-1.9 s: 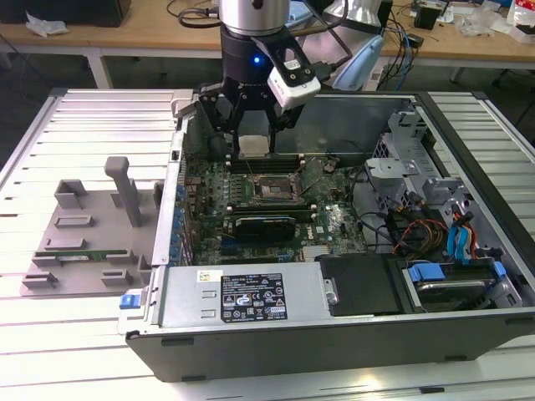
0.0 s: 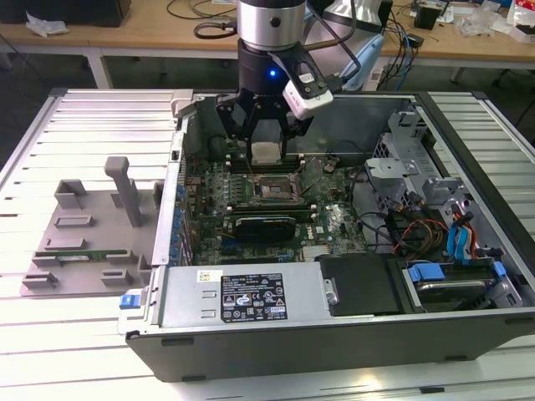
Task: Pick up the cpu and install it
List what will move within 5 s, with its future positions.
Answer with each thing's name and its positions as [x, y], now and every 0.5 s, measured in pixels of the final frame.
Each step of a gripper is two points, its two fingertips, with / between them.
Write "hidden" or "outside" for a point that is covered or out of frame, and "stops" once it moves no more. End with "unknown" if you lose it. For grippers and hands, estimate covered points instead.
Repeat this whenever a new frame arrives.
silver square CPU: [266, 153] [266, 156] [267, 159] [267, 160] [267, 161] [268, 164] [270, 164] [274, 165] stops
gripper: [280, 160]/[252, 161] [280, 162]/[252, 164] [280, 165]/[253, 166] [280, 165]/[253, 167] [280, 167]/[253, 169] [281, 169]/[254, 171] [282, 172]/[256, 173] [285, 171]/[259, 172] stops

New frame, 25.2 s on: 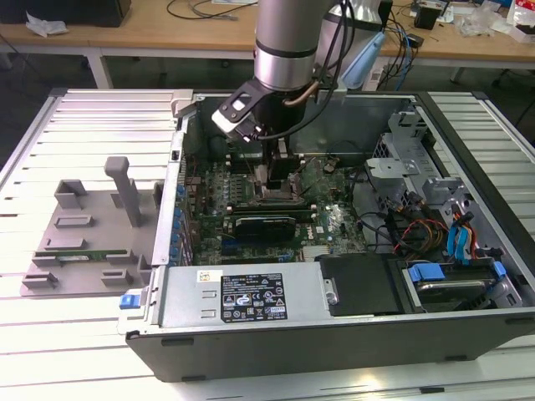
silver square CPU: [268, 175] [268, 176] [268, 178] [268, 179] [268, 180] [269, 181] [270, 182] stops

